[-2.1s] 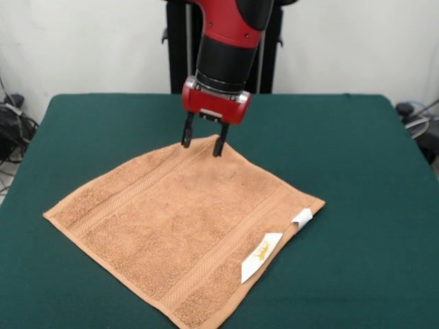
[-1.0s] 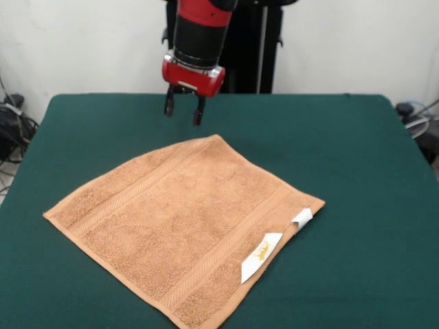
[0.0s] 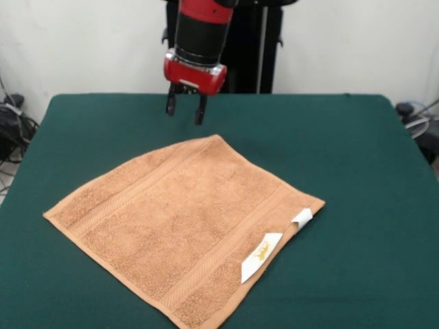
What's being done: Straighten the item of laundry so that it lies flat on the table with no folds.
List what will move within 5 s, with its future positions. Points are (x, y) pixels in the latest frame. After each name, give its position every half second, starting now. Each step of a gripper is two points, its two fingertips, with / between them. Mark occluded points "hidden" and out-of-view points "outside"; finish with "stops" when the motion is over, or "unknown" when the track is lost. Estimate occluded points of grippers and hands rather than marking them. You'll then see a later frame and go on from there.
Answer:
gripper: (198, 122)/(178, 115) (208, 121)/(187, 115) (202, 128)/(180, 122) (200, 139)/(176, 132) (193, 143)/(181, 139) (185, 145)/(185, 145) (176, 152)/(176, 152) (170, 155)/(170, 155) (184, 143)/(184, 143) (195, 137)/(195, 137) (196, 139)/(196, 139)

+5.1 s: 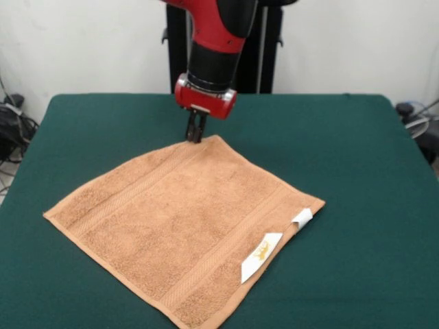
orange towel: (187, 226) (187, 227) (187, 227) (186, 228) (184, 233) (182, 236) (180, 239) (180, 238) (181, 235) (185, 221) (186, 224)
gripper: (196, 140)/(196, 140) (197, 143)/(197, 143) (197, 144)/(197, 144) (200, 149)/(187, 144) (195, 155)/(175, 148) (194, 159)/(174, 151) (181, 159)/(181, 159) (176, 164)/(176, 164) (185, 142)/(185, 142) (194, 122)/(194, 122) (199, 128)/(199, 128)

